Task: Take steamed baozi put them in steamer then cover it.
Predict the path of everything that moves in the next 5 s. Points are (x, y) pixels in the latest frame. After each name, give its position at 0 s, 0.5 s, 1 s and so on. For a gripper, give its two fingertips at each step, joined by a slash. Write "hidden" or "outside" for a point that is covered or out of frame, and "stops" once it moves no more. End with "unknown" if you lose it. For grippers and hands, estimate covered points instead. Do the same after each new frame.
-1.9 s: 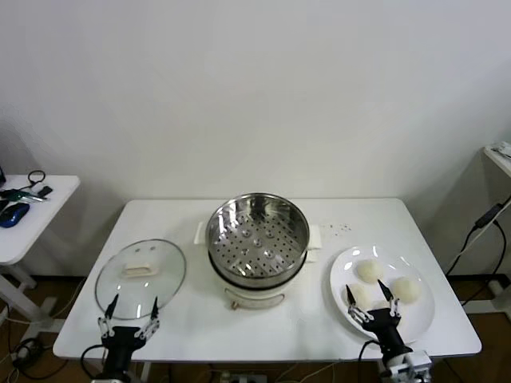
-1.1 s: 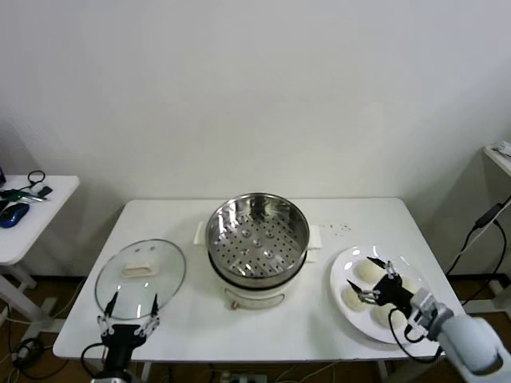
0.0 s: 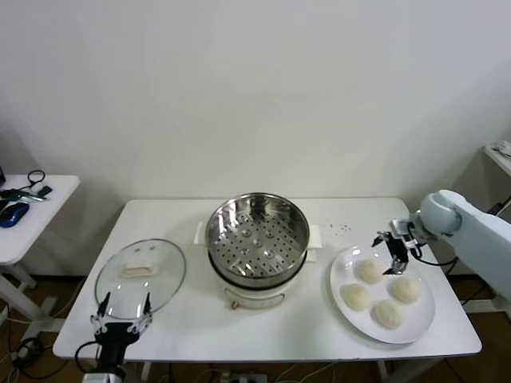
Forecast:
white baozi: (369, 271) (369, 271) (369, 271) (366, 260) (343, 231) (307, 190) (281, 196) (259, 215) (259, 224) stops
robot's right gripper: (375, 250)/(386, 277) (368, 257)/(380, 283) (365, 261)/(376, 284) (361, 253)/(372, 274) (338, 203)/(354, 221) (283, 181)/(307, 191) (251, 202)/(277, 203) (248, 222)/(272, 220) (247, 229)/(274, 227) (248, 218)/(277, 217) (276, 194)/(305, 206)

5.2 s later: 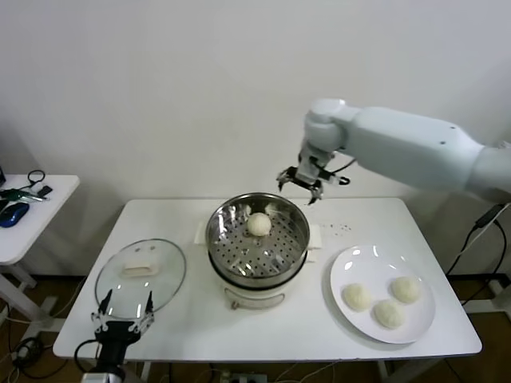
white baozi: (356, 297) (356, 297) (356, 297) (356, 297) (356, 297) (356, 290) (352, 256) (324, 209) (288, 222) (252, 235) (237, 245)
robot's right gripper: (303, 195)/(327, 215) (349, 233)/(364, 261) (359, 271)/(370, 300) (358, 284)/(368, 313) (354, 286)/(363, 312) (355, 281)/(364, 306) (349, 232)/(356, 256) (305, 189)/(311, 214) (253, 207)/(259, 231) (239, 228)/(245, 251) (237, 236)/(243, 261)

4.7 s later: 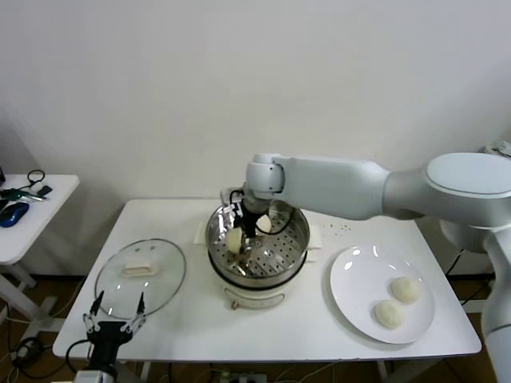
white baozi: (388, 314) (388, 314) (388, 314) (388, 314) (388, 314) (388, 314) (388, 313) (388, 313) (384, 298) (361, 231) (311, 210)
robot's right gripper: (238, 233)/(244, 257) (237, 235)/(244, 262) (254, 220)/(262, 248) (305, 218)/(316, 247) (361, 257)/(373, 288) (385, 292)/(398, 323) (386, 298)/(398, 329) (384, 303)/(396, 329) (376, 282)/(390, 304) (344, 220)/(367, 235) (292, 211)/(318, 217)

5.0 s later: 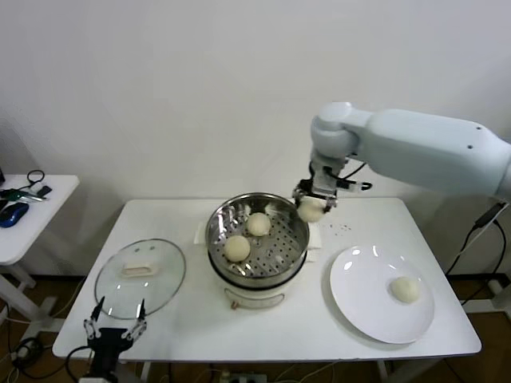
white baozi: (311, 210) (279, 241) (264, 258) (260, 263) stops
white baozi: (406, 290) (406, 290) (406, 290) (406, 290) (406, 290) (406, 290) (406, 290) (406, 290) (405, 290) (404, 288) (386, 265)
robot's right gripper: (292, 211)/(318, 217) (260, 247)/(286, 246) (251, 267)/(279, 264) (248, 258)/(280, 255) (270, 214)/(300, 226) (331, 209)/(349, 235) (383, 248)/(395, 277) (405, 273)/(417, 302) (404, 277)/(416, 306) (402, 279)/(412, 303) (389, 256)/(396, 278)

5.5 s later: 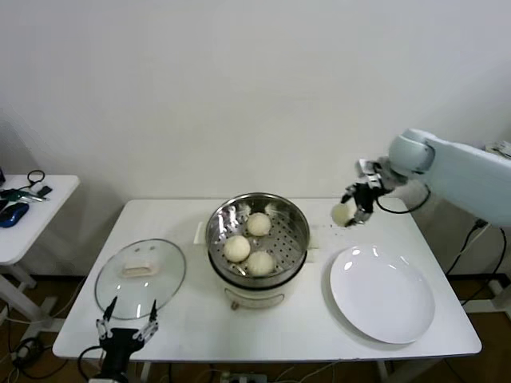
white baozi: (344, 214) (313, 223) (282, 231) (283, 239) stops
robot's left gripper: (116, 296)/(154, 299) (118, 294)/(156, 297) (117, 291)/(154, 294) (117, 288)/(155, 291) (118, 288)/(155, 291) (118, 289)/(155, 293) (115, 290)/(154, 294) (110, 282)/(150, 288) (112, 265)/(143, 282) (126, 262)/(138, 283) (134, 259)/(139, 279)
robot's right gripper: (337, 205)/(342, 226) (295, 205)/(300, 227) (283, 224)/(289, 245) (284, 229)/(291, 251) (284, 219)/(291, 245) (285, 191)/(289, 220) (297, 176)/(287, 204) (329, 180)/(307, 202) (367, 211)/(339, 224) (385, 239)/(356, 248) (392, 249)/(362, 258)

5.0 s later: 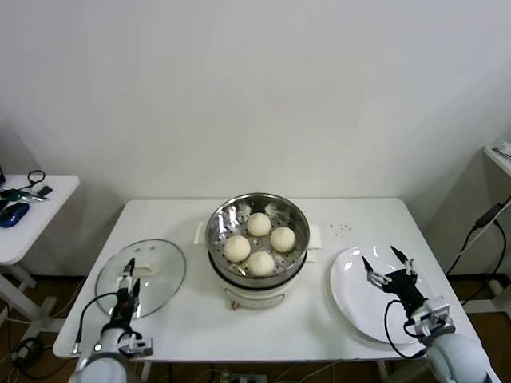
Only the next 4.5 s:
glass lid with white handle: (141, 278) (141, 278) (141, 278) (141, 278) (136, 277) (121, 262) (130, 248) (175, 232) (222, 224) (257, 229)
robot's left gripper: (134, 259)/(139, 279) (132, 250)/(136, 269) (134, 242)/(140, 260) (137, 247)/(140, 256) (136, 250)/(137, 252) (116, 235)/(117, 237) (122, 216)/(123, 219) (173, 199)/(174, 201) (221, 189)/(222, 192) (256, 193)/(257, 196)
robot's right gripper: (392, 249)/(362, 258) (393, 254)/(363, 264) (390, 259)/(361, 270) (390, 260)/(361, 271) (390, 257)/(362, 268) (393, 252)/(364, 263) (391, 248)/(362, 259) (386, 245)/(358, 256) (393, 247)/(364, 258) (399, 248)/(370, 258)

